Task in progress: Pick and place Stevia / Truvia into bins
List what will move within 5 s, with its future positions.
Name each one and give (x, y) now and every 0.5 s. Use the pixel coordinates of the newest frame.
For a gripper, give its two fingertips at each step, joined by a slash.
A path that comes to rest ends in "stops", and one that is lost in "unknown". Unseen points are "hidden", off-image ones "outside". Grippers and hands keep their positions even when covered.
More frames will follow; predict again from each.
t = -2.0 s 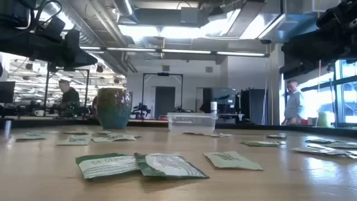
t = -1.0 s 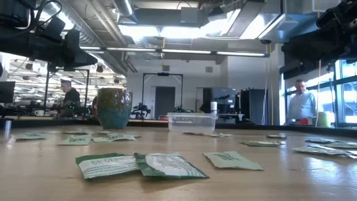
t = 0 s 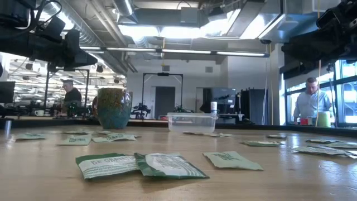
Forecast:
robot's right gripper: (289, 42)/(282, 49) (288, 41)/(282, 49) (287, 43)/(281, 49) (277, 47)/(273, 51) (238, 60)/(236, 59) (195, 108)/(193, 102) (189, 126)/(189, 120) (192, 129)/(192, 125) (193, 131)/(193, 127) (195, 136)/(195, 133) (195, 137)/(195, 136)

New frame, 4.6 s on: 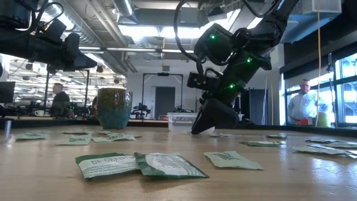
pale green sweetener packet: (196, 133) (196, 133) (196, 133) (196, 133) (195, 122) (194, 108) (193, 107) (194, 119) (194, 122) (193, 127) (192, 128)
robot's right gripper: (195, 136)/(195, 133) (195, 138)/(195, 137) (197, 140)/(197, 139) (198, 141)/(198, 140) (197, 138)/(197, 138) (190, 102)/(190, 102) (194, 110)/(194, 110) (195, 116)/(196, 116) (195, 116)/(196, 116) (208, 103)/(208, 103) (217, 119)/(216, 119)

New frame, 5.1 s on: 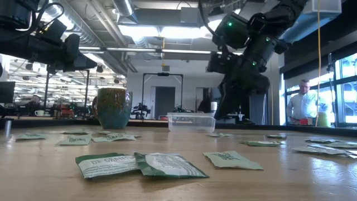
pale green sweetener packet: (220, 135) (214, 127) (208, 119) (202, 111) (201, 107) (201, 110) (200, 115) (199, 125) (198, 128) stops
robot's right gripper: (217, 120)/(216, 120) (218, 135)/(217, 135) (218, 138)/(217, 138) (200, 110)/(200, 110) (198, 103)/(198, 103) (199, 108)/(199, 108) (197, 112)/(197, 112) (198, 103)/(200, 103) (249, 115)/(249, 115) (273, 132)/(273, 131) (275, 138)/(275, 138)

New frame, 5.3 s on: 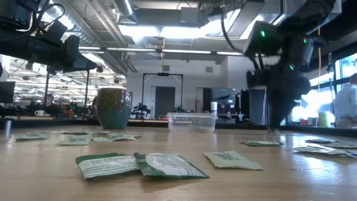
pale green sweetener packet: (274, 131) (214, 79) (203, 97) (202, 113) (201, 120) (201, 127) stops
pale green sweetener packet: (322, 141) (322, 141) (322, 141) (322, 141) (322, 141) (322, 141) (322, 141) (323, 141) (316, 135) (270, 109) (206, 81)
robot's right gripper: (269, 130)/(269, 130) (208, 77)/(208, 77) (199, 96)/(199, 96) (199, 112)/(199, 112) (200, 109)/(201, 109) (272, 104)/(273, 105) (319, 123)/(319, 124) (326, 141)/(326, 140) (327, 143)/(327, 143) (264, 107)/(264, 107) (202, 73)/(203, 74)

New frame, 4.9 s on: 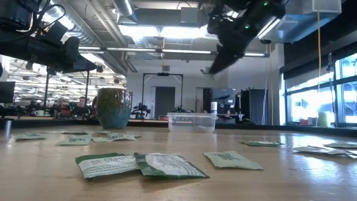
pale green sweetener packet: (209, 74) (199, 100) (199, 110) (201, 126) stops
robot's right gripper: (208, 75)/(208, 76) (198, 101)/(199, 101) (199, 111)/(200, 111) (198, 108)/(200, 108) (263, 84)/(265, 85) (322, 89)/(325, 90) (338, 127)/(339, 127) (342, 135)/(343, 135) (343, 135)/(344, 135) (346, 148)/(346, 147) (348, 149)/(348, 149)

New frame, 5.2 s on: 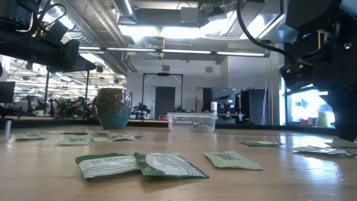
pale green sweetener packet: (343, 143) (266, 104) (216, 102) (199, 119) (199, 121) stops
robot's left gripper: (94, 68)/(95, 68) (94, 68)/(95, 68) (94, 68)/(96, 68) (94, 68)/(96, 68) (94, 68)/(96, 68) (102, 52)/(102, 51) (99, 38)/(92, 32) (17, 102)/(12, 99) outside outside outside
robot's right gripper: (345, 146)/(345, 146) (266, 103)/(266, 103) (203, 94)/(203, 94) (199, 116)/(200, 116) (199, 109)/(202, 109) (222, 64)/(224, 67) (232, 63)/(234, 67) (232, 65)/(234, 69) stops

